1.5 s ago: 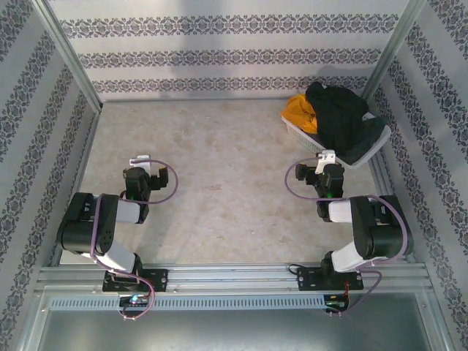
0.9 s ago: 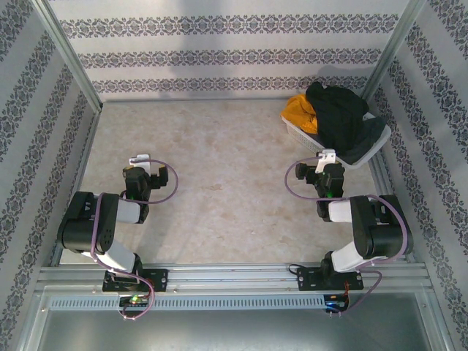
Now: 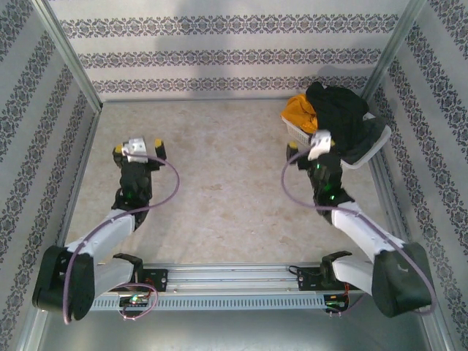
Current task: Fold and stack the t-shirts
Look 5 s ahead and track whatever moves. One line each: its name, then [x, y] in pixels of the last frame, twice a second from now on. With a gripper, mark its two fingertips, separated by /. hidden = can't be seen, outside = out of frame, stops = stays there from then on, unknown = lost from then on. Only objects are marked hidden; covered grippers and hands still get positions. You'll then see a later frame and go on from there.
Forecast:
black t-shirt: [337, 116] [337, 117] [337, 118] [323, 120] [254, 128] [202, 132] [234, 165] [237, 165] [239, 165] [240, 165] [236, 160]
robot's left gripper: [127, 143]/[156, 140] [156, 132]/[180, 122] [206, 145]/[224, 142] [205, 143]/[217, 140] [188, 145]/[201, 141] [153, 156]/[167, 150] [153, 165]/[169, 156] [192, 161]/[203, 153] [239, 158]/[246, 149] [245, 155]/[245, 154] [231, 131]/[232, 131]
robot's right gripper: [305, 144]/[334, 140] [344, 110]/[371, 119] [338, 132]/[352, 136] [359, 105]/[360, 106] [303, 60]/[304, 60] [226, 84]/[227, 84] [285, 162]/[298, 163] [274, 166]/[287, 168] [295, 163]/[306, 168] [304, 164]/[315, 170] [302, 168]/[314, 174]

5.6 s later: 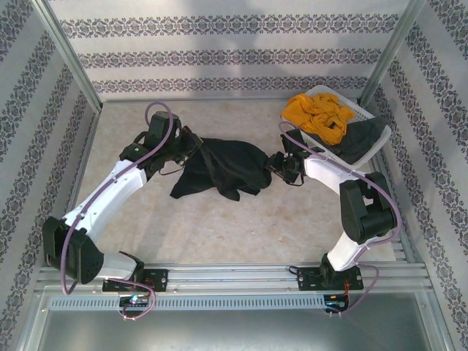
black t-shirt: [222, 167] [217, 173] [217, 173] [217, 173] [217, 172] [214, 171] [198, 167] [192, 167] [201, 150] [230, 109] [185, 171]
robot's left gripper: [201, 143]/[201, 143] [192, 163]/[193, 162] [184, 179]/[191, 174] [198, 191]/[205, 188] [202, 183]/[206, 181] [198, 163]/[198, 163] [181, 142]/[181, 142] [181, 140]/[181, 140] [177, 115]/[177, 115] [156, 100]/[156, 100] [143, 159]/[143, 159]
robot's right gripper: [276, 168]/[288, 172] [271, 170]/[282, 173] [269, 169]/[280, 170] [267, 169]/[278, 171] [267, 169]/[278, 170] [270, 163]/[281, 167] [255, 166]/[267, 171] [233, 164]/[240, 168] [270, 122]/[271, 122] [279, 82]/[280, 82] [255, 156]/[265, 157]

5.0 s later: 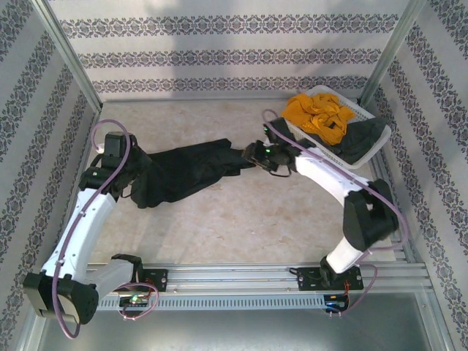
black t-shirt: [185, 171] [184, 172] [184, 171] [202, 155] [213, 151] [213, 162] [213, 173] [213, 175] [213, 175] [194, 165] [192, 159]
robot's left gripper: [143, 159]/[143, 159] [143, 158]/[144, 158] [141, 157]/[141, 157] [127, 138]/[127, 138] [111, 128]/[111, 127] [127, 152]/[127, 152] [135, 159]/[135, 159] [137, 165]/[137, 165] [140, 170]/[140, 170] [134, 141]/[134, 141] [92, 148]/[93, 147]
robot's right gripper: [254, 155]/[264, 157] [250, 165]/[258, 167] [255, 157]/[255, 157] [274, 114]/[274, 114] [298, 119]/[298, 119] [278, 126]/[284, 126] [279, 164]/[292, 164] [273, 204]/[287, 203] [274, 199]/[274, 199] [292, 128]/[292, 128] [330, 119]/[330, 119]

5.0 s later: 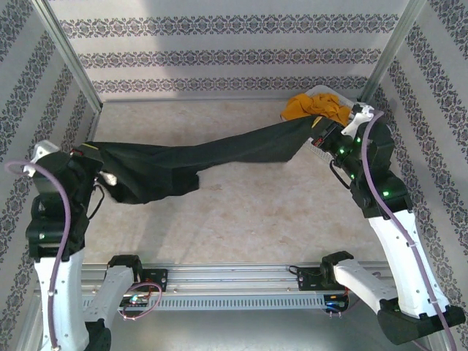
black t-shirt: [192, 159] [207, 173] [179, 82] [188, 145] [191, 159] [191, 159] [191, 159] [191, 160] [191, 161] [194, 169] [198, 171]
robot's left gripper: [92, 148]/[92, 148] [116, 138]/[116, 138] [80, 60]/[80, 59] [106, 174]/[112, 161] [129, 217]/[135, 206] [149, 232]/[156, 223] [150, 243]/[155, 237] [151, 224]/[151, 224] [142, 229]/[142, 229] [137, 236]/[137, 236] [137, 212]/[137, 212]
robot's right gripper: [330, 119]/[330, 119] [281, 107]/[282, 107] [291, 39]/[291, 39] [294, 152]/[305, 156] [291, 176]/[305, 178] [291, 173]/[303, 176] [290, 172]/[303, 175] [290, 175]/[301, 176] [295, 182]/[296, 182] [298, 208]/[299, 208] [299, 202]/[300, 202]

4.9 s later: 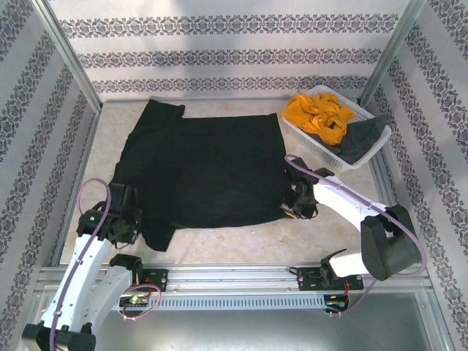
black t-shirt: [197, 174] [203, 160] [202, 158] [202, 155] [202, 154] [202, 154] [202, 156] [204, 168] [206, 181] [207, 186] [207, 186]
robot's left gripper: [136, 224]/[136, 224] [138, 176]/[138, 176] [134, 152]/[134, 152] [140, 143]/[140, 142] [117, 171]/[125, 160] [117, 197]/[124, 185] [119, 187]/[119, 187] [113, 191]/[113, 190] [118, 224]/[119, 223] [131, 209]/[138, 193] [161, 222]/[165, 208]
robot's right gripper: [300, 211]/[300, 211] [296, 173]/[296, 173] [293, 162]/[294, 162] [295, 158]/[295, 159] [292, 169]/[307, 174] [287, 184]/[302, 189] [295, 184]/[296, 184] [301, 183]/[301, 184] [313, 213]/[313, 213] [291, 191]/[305, 194] [254, 177]/[265, 178]

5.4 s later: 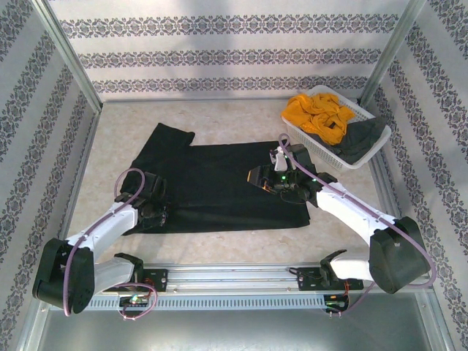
black t-shirt: [207, 186] [207, 186] [207, 186] [207, 186] [206, 187] [202, 193] stops
robot's left gripper: [167, 213]/[168, 209] [178, 184]/[179, 184] [185, 178]/[193, 172] [161, 193]/[165, 188] [137, 214]/[139, 209] [128, 219]/[129, 214] [132, 154]/[137, 145] [143, 127]/[150, 121] [156, 126]/[167, 121] [156, 132]/[162, 130] [145, 140]/[145, 140]
robot's right gripper: [254, 177]/[264, 177] [259, 174]/[268, 175] [260, 175]/[269, 176] [289, 189]/[294, 191] [294, 202]/[299, 204] [286, 217]/[293, 219] [275, 166]/[286, 168] [272, 149]/[283, 151] [277, 151]/[288, 154] [276, 152]/[287, 154] [285, 155]/[294, 158]

